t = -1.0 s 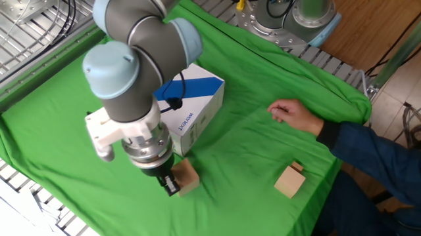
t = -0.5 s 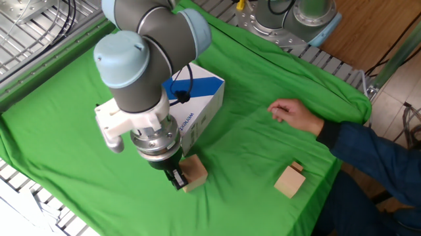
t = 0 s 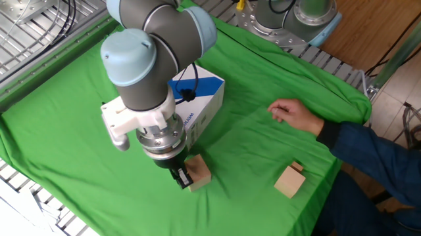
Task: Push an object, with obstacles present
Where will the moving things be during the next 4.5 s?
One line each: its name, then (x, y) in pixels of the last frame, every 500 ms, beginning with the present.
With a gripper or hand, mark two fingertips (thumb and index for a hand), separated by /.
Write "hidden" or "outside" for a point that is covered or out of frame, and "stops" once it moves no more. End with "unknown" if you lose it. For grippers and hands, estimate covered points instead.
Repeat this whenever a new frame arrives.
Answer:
wooden cube: (196, 172) (202, 171) (205, 170) (210, 168) (214, 165) (218, 162) stops
human hand: (272, 111)/(268, 110) (272, 111)/(268, 110) (272, 111)/(268, 110) (272, 110)/(268, 110) (274, 108)/(269, 108) (277, 102)/(273, 103) (279, 99)/(275, 101) stops
gripper: (184, 187)/(178, 177) (189, 185)/(183, 175) (195, 186)/(189, 175) (200, 187)/(195, 177) (203, 183)/(198, 174) (207, 176)/(203, 167) (204, 175)/(199, 166) (180, 174)/(178, 171) (147, 158)/(147, 157) (142, 132)/(141, 132)

